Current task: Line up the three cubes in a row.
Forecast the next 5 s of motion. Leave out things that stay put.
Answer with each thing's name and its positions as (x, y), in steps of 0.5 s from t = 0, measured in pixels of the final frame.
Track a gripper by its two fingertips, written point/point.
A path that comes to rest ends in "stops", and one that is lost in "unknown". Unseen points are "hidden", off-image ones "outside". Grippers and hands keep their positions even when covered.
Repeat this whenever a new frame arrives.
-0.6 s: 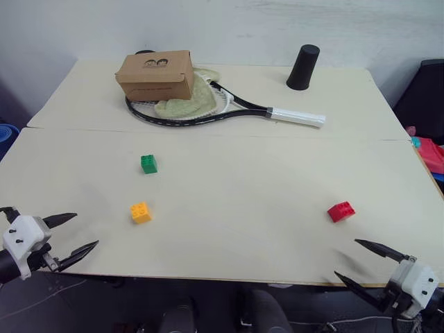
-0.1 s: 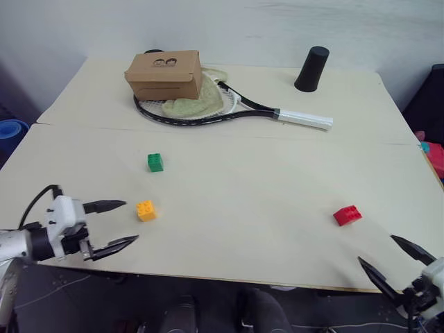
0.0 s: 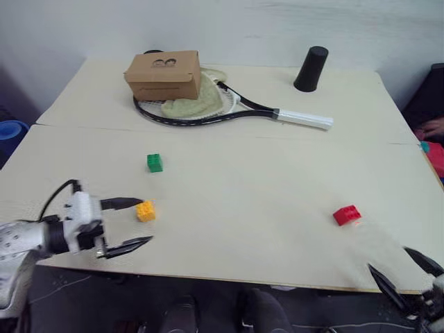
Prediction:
red toy brick: (347, 215) (342, 212) (338, 208) (258, 199) (257, 212) (257, 214) (258, 214) (259, 213) (259, 213) (262, 214) (266, 214)
green toy brick: (155, 163) (151, 164) (147, 165) (144, 166) (144, 165) (144, 166) (146, 165) (146, 164) (147, 164) (160, 156) (172, 149)
yellow toy brick: (146, 211) (143, 213) (140, 215) (136, 216) (137, 216) (137, 216) (139, 214) (139, 213) (139, 213) (143, 211) (147, 210)
left gripper: (144, 201)/(153, 237) (158, 205)/(165, 243) (171, 209)/(177, 249) (167, 208)/(174, 246) (167, 210)/(174, 248) (79, 207)/(104, 234) (74, 198)/(98, 217) (112, 172)/(130, 193) (145, 154)/(157, 175) (159, 148)/(170, 168) (173, 143)/(183, 160)
right gripper: (404, 247)/(368, 264) (371, 224)/(346, 236) (338, 201)/(324, 208) (246, 192)/(244, 207) (243, 205)/(244, 222) (268, 172)/(266, 211) (285, 182)/(278, 220) (292, 182)/(282, 220) (300, 182)/(286, 219) (305, 185)/(290, 222) (310, 187)/(294, 225)

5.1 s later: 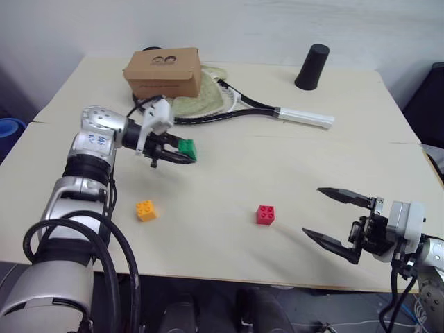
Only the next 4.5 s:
red toy brick: (265, 215) (260, 214) (257, 212) stops
green toy brick: (187, 149) (200, 184) (211, 212) stops
yellow toy brick: (146, 210) (142, 213) (139, 214) (135, 216) (134, 216) (137, 214) (147, 210) (168, 202) (171, 204) (170, 206)
left gripper: (187, 141)/(196, 161) (203, 176)/(207, 195) (218, 202)/(217, 223) (162, 191)/(165, 220) (103, 191)/(114, 220) (118, 203)/(126, 229) (149, 201)/(151, 219) (170, 193)/(169, 208) (173, 194)/(172, 210) (146, 192)/(144, 218)
right gripper: (317, 189)/(302, 228) (315, 198)/(303, 238) (313, 204)/(302, 245) (300, 204)/(292, 245) (277, 202)/(275, 244) (265, 195)/(264, 238) (273, 192)/(270, 235) (281, 196)/(275, 237) (283, 197)/(276, 239) (295, 196)/(289, 238)

